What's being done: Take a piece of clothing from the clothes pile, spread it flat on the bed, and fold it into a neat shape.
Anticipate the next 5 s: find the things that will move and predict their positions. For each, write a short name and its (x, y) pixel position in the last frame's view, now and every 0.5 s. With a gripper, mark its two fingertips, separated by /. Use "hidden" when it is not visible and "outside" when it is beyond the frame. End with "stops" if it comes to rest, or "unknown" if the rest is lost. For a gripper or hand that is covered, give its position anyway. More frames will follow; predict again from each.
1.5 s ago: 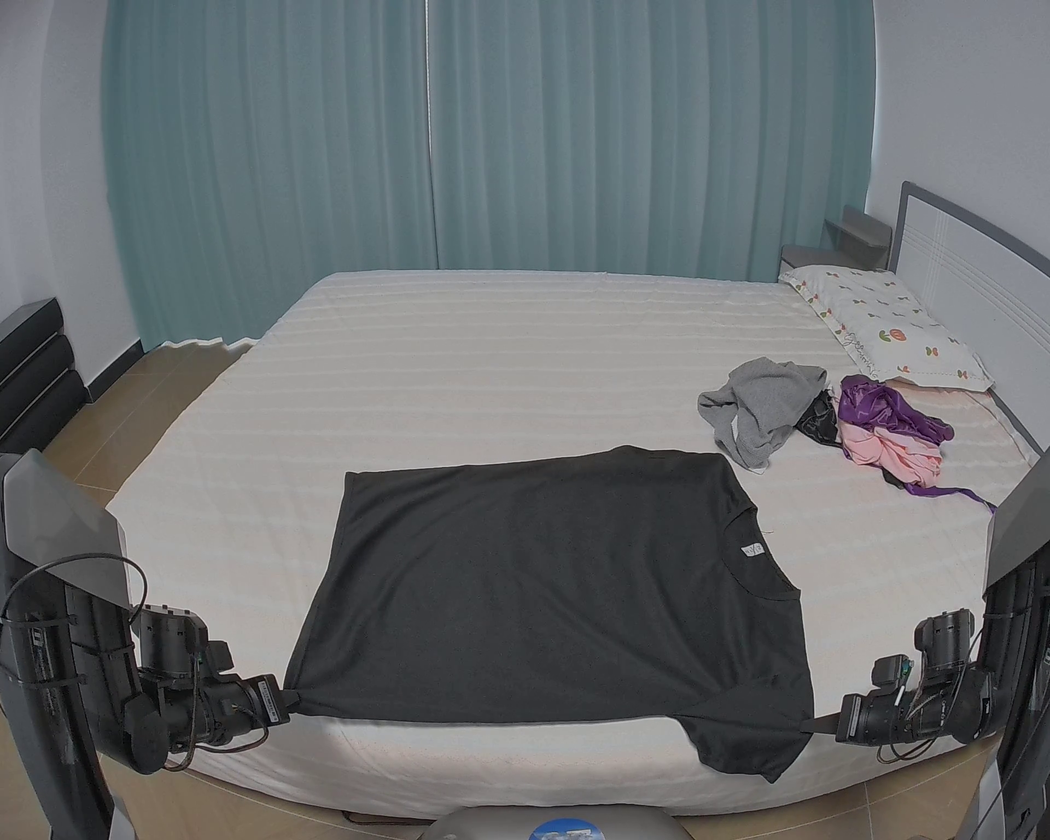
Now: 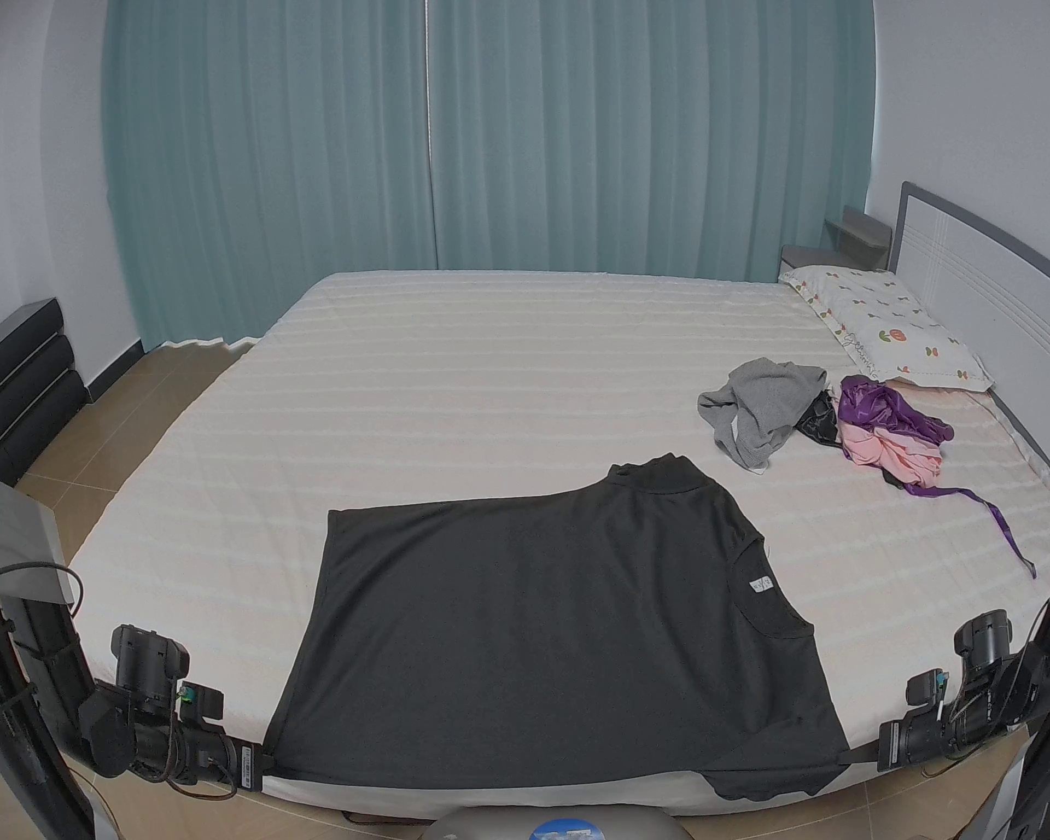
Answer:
black T-shirt: (563, 640) (563, 645) (565, 625) (566, 607) stops
robot's left gripper: (266, 760)/(270, 761) (257, 769)/(261, 770) (259, 720)/(263, 720) (256, 663)/(259, 662) (257, 663)/(261, 663) (274, 641)/(278, 640) (283, 629)/(286, 628) (280, 635)/(283, 634) (289, 632)/(292, 631) (306, 630)/(309, 628) (287, 645)/(340, 612)
robot's right gripper: (839, 759)/(842, 759) (845, 762)/(847, 762) (850, 717)/(852, 717) (840, 661)/(842, 661) (840, 644)/(843, 644) (835, 630)/(837, 631) (822, 617)/(824, 617) (813, 610)/(815, 610) (807, 608)/(809, 609) (789, 610)/(795, 612) (771, 614)/(811, 631)

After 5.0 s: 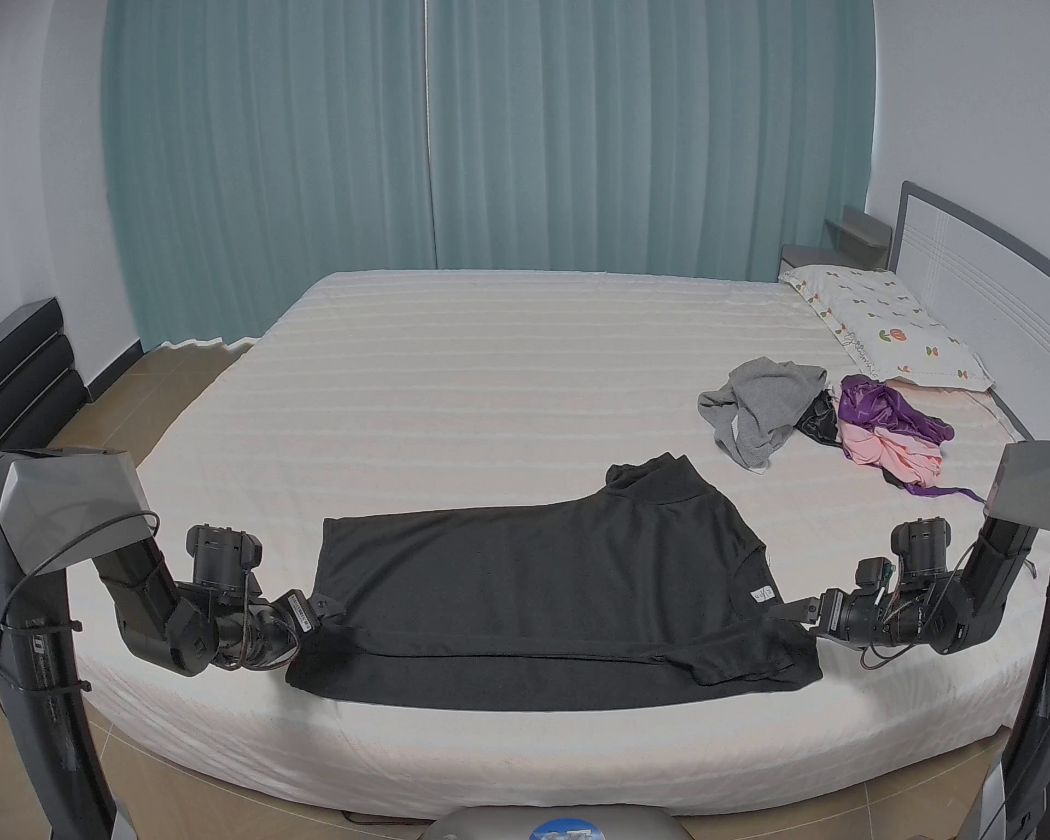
black T-shirt: (563, 600) (563, 613) (563, 621) stops
robot's left gripper: (287, 645)/(340, 612) (281, 636)/(328, 590) (305, 655)/(359, 613) (322, 683)/(383, 648) (318, 633)/(371, 588) (305, 590)/(338, 530) (294, 598)/(323, 536) (298, 611)/(330, 551) stops
robot's right gripper: (771, 614)/(811, 631) (776, 598)/(807, 631) (774, 614)/(806, 647) (772, 621)/(804, 652) (770, 620)/(802, 651) (762, 613)/(795, 644) (689, 619)/(736, 650) (631, 640)/(690, 666) (602, 667)/(666, 687) (594, 674)/(661, 690) (595, 682)/(666, 689)

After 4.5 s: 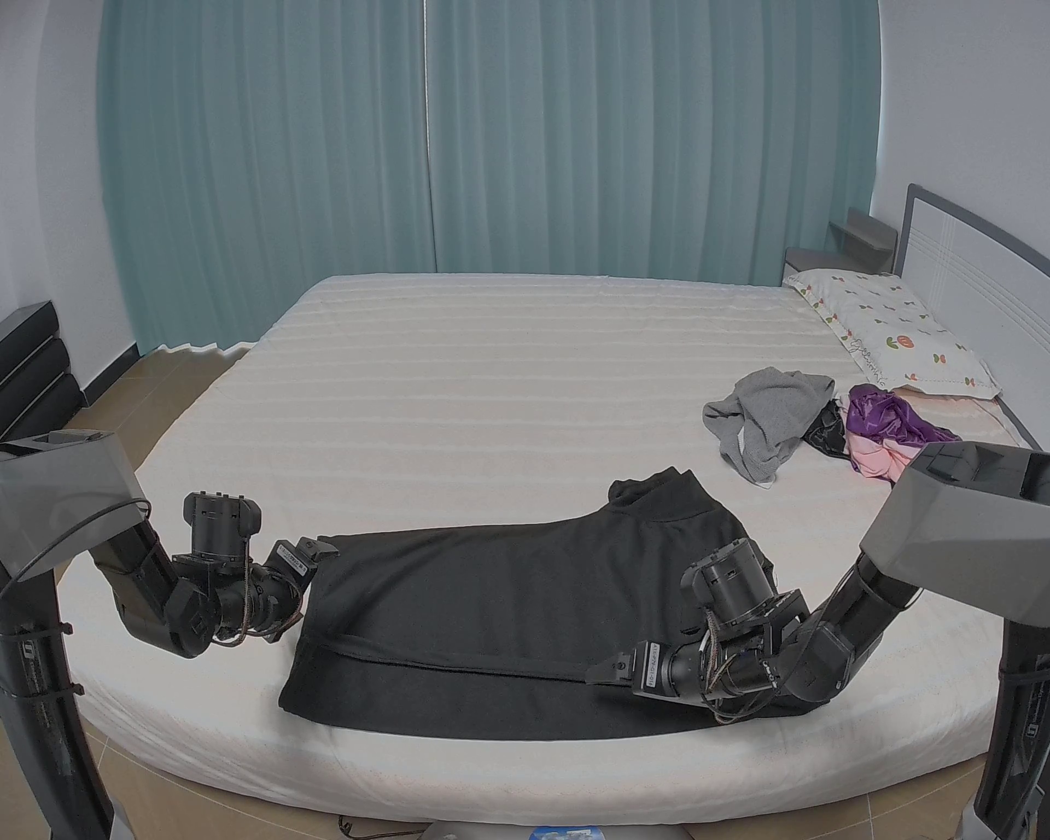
robot's left gripper: (300, 614)/(334, 554) (300, 614)/(334, 554) (300, 614)/(334, 555) (298, 628)/(342, 578) (303, 643)/(352, 597) (326, 635)/(331, 632) (317, 634)/(320, 632) (315, 629)/(318, 627) (309, 635)/(312, 633) (310, 635)/(313, 632) (303, 628)/(306, 625)
robot's right gripper: (594, 674)/(661, 690) (595, 682)/(666, 689) (591, 629)/(659, 643) (631, 603)/(694, 624) (724, 581)/(773, 608) (750, 616)/(795, 632) (752, 627)/(794, 644) (750, 617)/(789, 634) (756, 637)/(779, 643) (775, 634)/(777, 634) (799, 627)/(801, 627)

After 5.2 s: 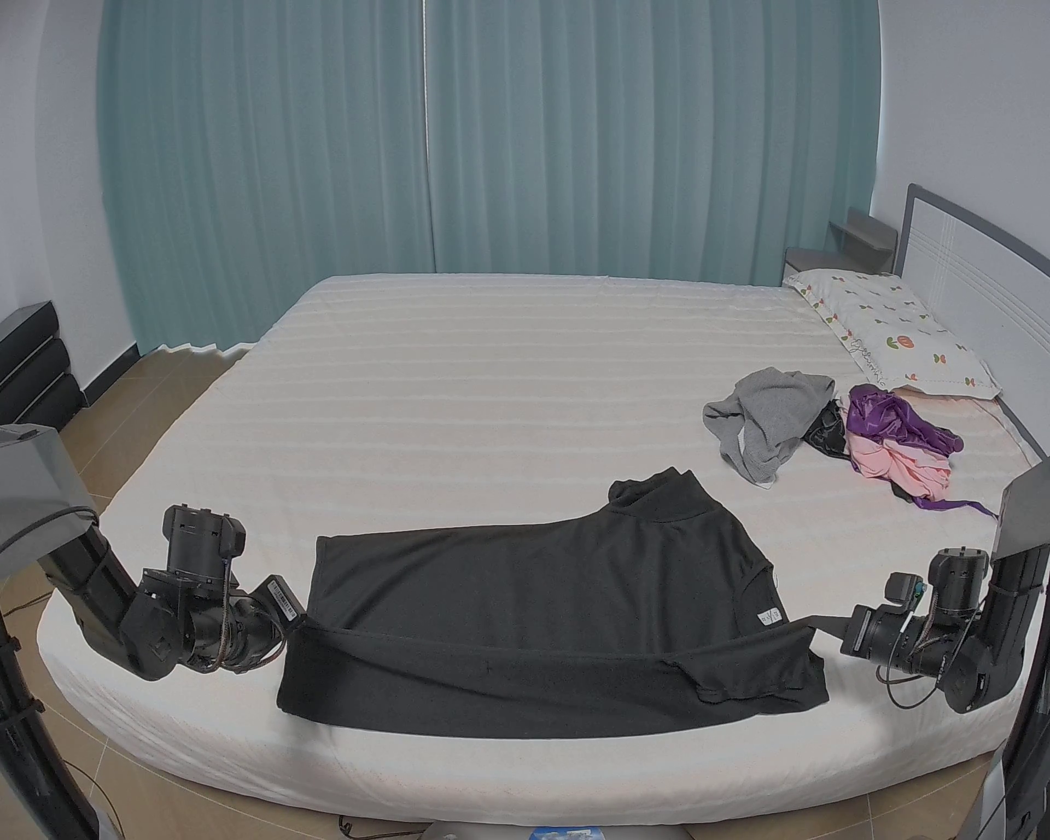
robot's left gripper: (296, 625)/(299, 622) (279, 644)/(282, 642) (267, 664)/(270, 661) (262, 686)/(265, 683) (275, 690)/(278, 688) (289, 670)/(292, 668) (301, 666)/(304, 664) (298, 674)/(320, 658) (272, 687)/(322, 642) stops
robot's right gripper: (812, 621)/(814, 622) (833, 628)/(835, 629) (847, 615)/(849, 615) (849, 630)/(851, 630) (845, 635)/(847, 636) (820, 619)/(822, 619) (793, 621)/(795, 621) (778, 624)/(793, 629) (755, 628)/(790, 664) (747, 600)/(779, 645) (750, 608)/(782, 653)

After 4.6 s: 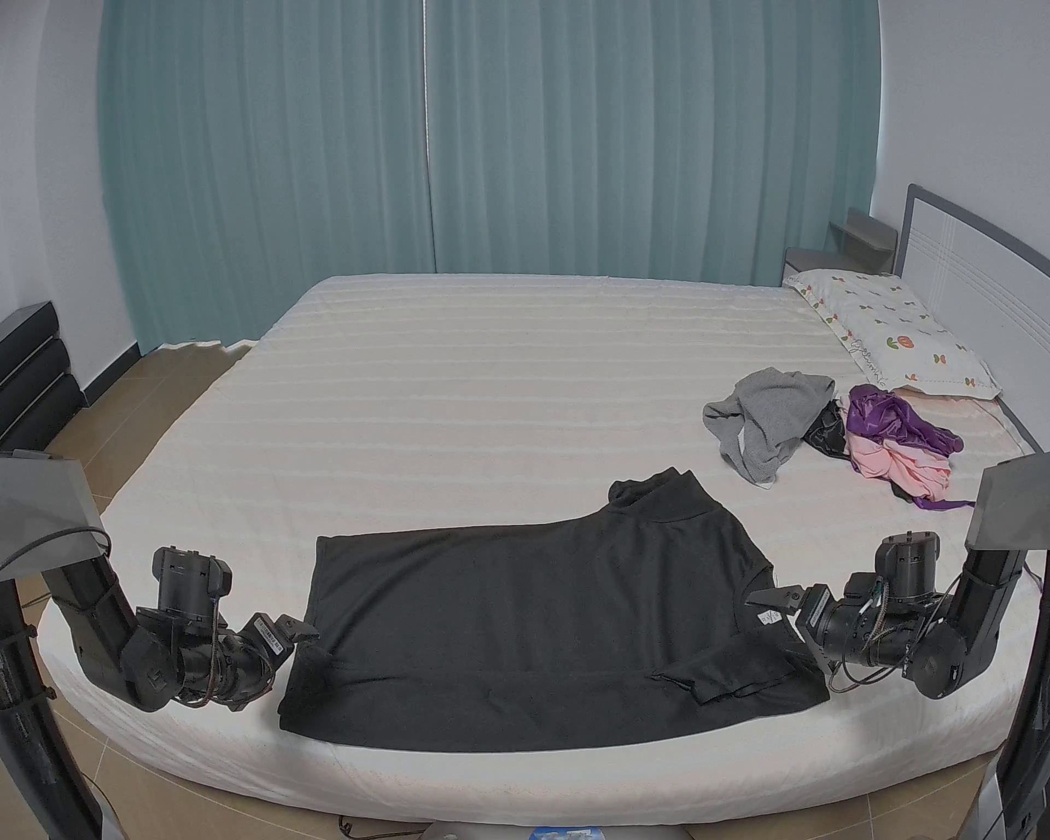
black T-shirt: (559, 628) (543, 628) (534, 635) (533, 637) (532, 640) (531, 644) stops
robot's left gripper: (269, 686)/(314, 636) (271, 689)/(317, 639) (265, 679)/(309, 626) (265, 674)/(308, 620) (262, 658)/(305, 604) (269, 602)/(313, 549) (284, 548)/(329, 507) (281, 558)/(323, 520) (300, 555)/(311, 546) (288, 545)/(290, 542) (287, 548)/(290, 545)
robot's right gripper: (750, 600)/(781, 645) (751, 609)/(782, 654) (749, 612)/(781, 656) (749, 612)/(780, 656) (747, 613)/(780, 657) (748, 607)/(780, 651) (752, 609)/(783, 651) (747, 619)/(780, 658) (747, 619)/(780, 658) (733, 589)/(770, 622) (688, 522)/(732, 556)

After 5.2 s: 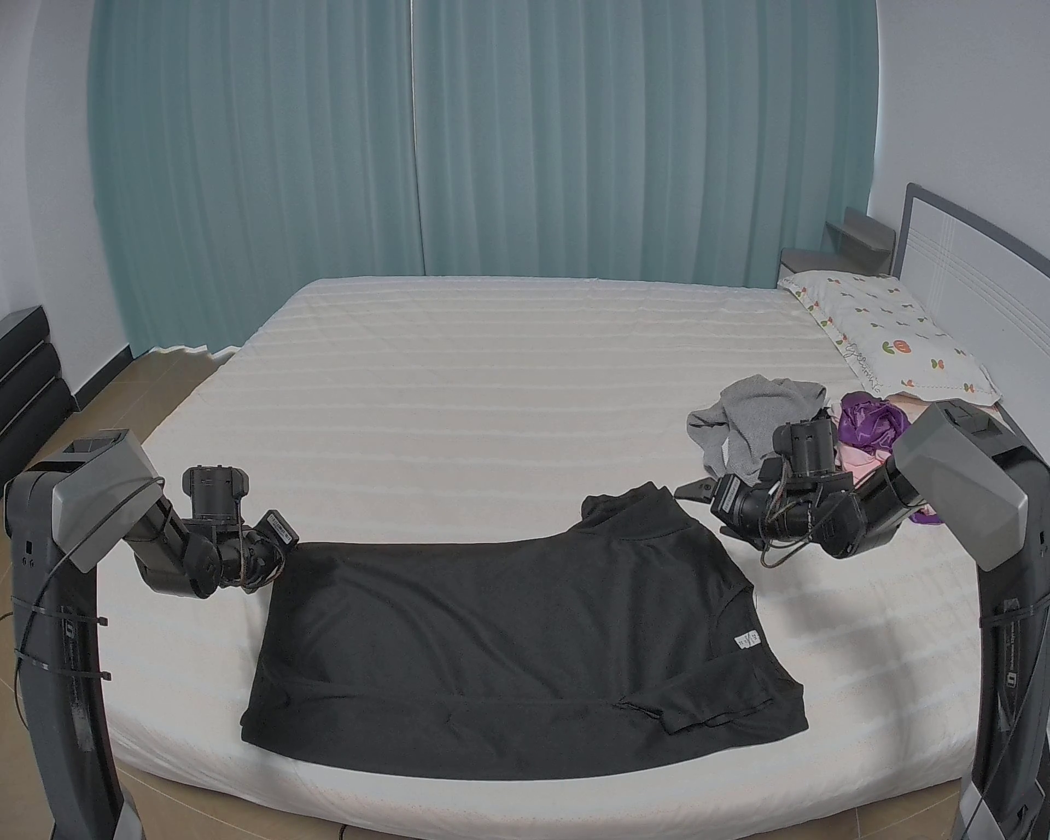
black T-shirt: (528, 648) (528, 648) (528, 648) (527, 645) (526, 641) (524, 636) (523, 631) (523, 629) (523, 632) (525, 652) (526, 676)
robot's left gripper: (290, 550)/(292, 547) (291, 551)/(294, 548) (291, 552)/(294, 549) (291, 551)/(294, 548) (284, 540)/(287, 537) (273, 525)/(275, 522) (264, 521)/(267, 518) (260, 515)/(263, 512) (260, 521)/(263, 518) (262, 546)/(265, 543) (261, 596)/(264, 593)
robot's right gripper: (678, 496)/(722, 531) (656, 490)/(703, 515) (661, 504)/(691, 520) (697, 509)/(700, 511) (708, 484)/(710, 486) (718, 478)/(720, 480) (736, 471)/(738, 473) (739, 476)/(741, 478) (744, 479)/(746, 481) (755, 513)/(757, 515) (769, 585)/(771, 587)

